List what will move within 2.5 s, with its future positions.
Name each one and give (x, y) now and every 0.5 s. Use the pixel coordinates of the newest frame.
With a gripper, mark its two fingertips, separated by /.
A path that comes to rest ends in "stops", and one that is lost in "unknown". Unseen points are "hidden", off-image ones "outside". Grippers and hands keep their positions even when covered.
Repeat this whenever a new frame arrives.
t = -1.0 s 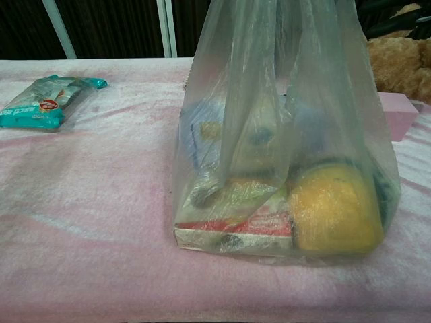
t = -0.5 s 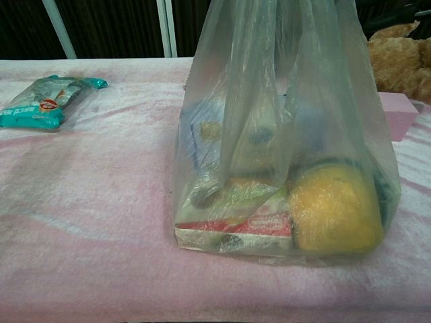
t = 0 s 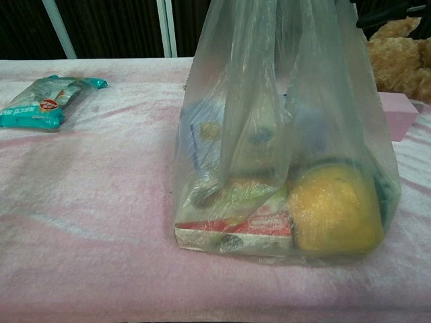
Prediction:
translucent plastic bag of groceries: (286, 137) (286, 137) (286, 137) (286, 136) (288, 131) (291, 107)
black robot gripper: (357, 24)/(350, 1) (314, 24)/(309, 2) (257, 30)/(253, 9) (226, 20)/(225, 3) outside outside

